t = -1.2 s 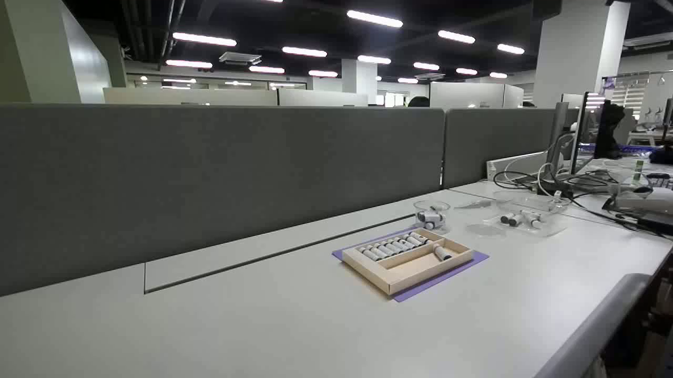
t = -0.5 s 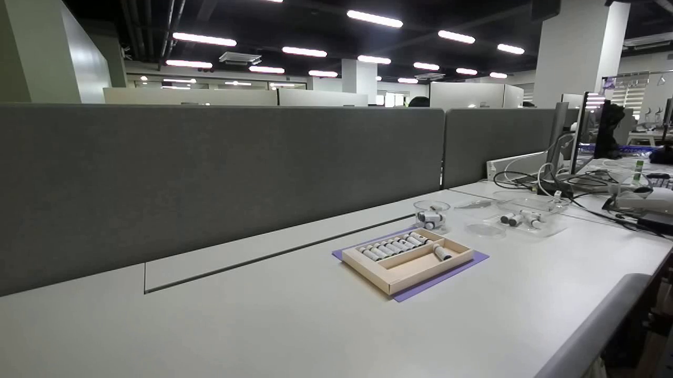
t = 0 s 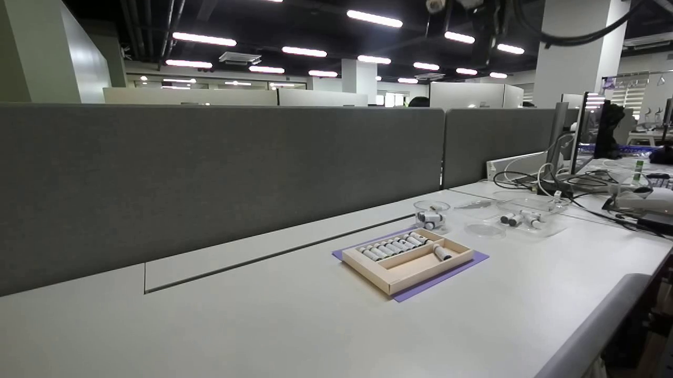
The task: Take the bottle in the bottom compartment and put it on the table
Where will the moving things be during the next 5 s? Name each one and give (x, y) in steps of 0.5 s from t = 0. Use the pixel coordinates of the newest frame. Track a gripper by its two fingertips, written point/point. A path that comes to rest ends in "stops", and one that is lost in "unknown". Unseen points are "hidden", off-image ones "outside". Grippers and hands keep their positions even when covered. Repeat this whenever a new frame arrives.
gripper: (473, 68)/(437, 42) (458, 139)/(428, 135) (453, 142)/(423, 139) (452, 147)/(422, 144) (448, 185)/(420, 188) (458, 221)/(432, 227) (458, 226)/(432, 232) (458, 226)/(432, 232) (456, 238)/(431, 246) (450, 253)/(431, 262) (446, 259)/(439, 262)

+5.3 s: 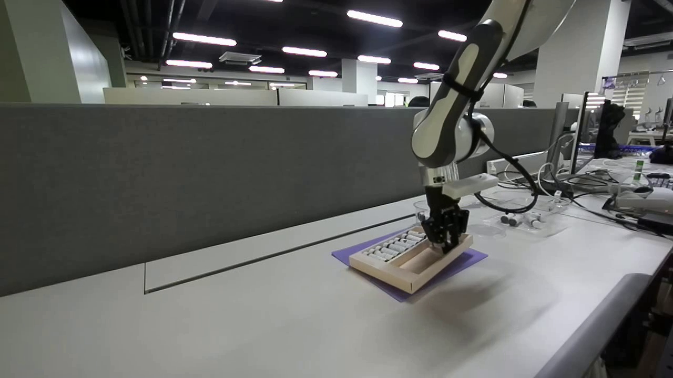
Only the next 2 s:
small white bottle with dark cap: (443, 247) (454, 236) (466, 225) (483, 219) (492, 226)
wooden compartment tray: (411, 257) (418, 258) (425, 259) stops
gripper: (454, 251)/(448, 253) (465, 227)/(459, 229) (472, 229)/(466, 231) (490, 222)/(483, 224) (497, 228)/(491, 230)

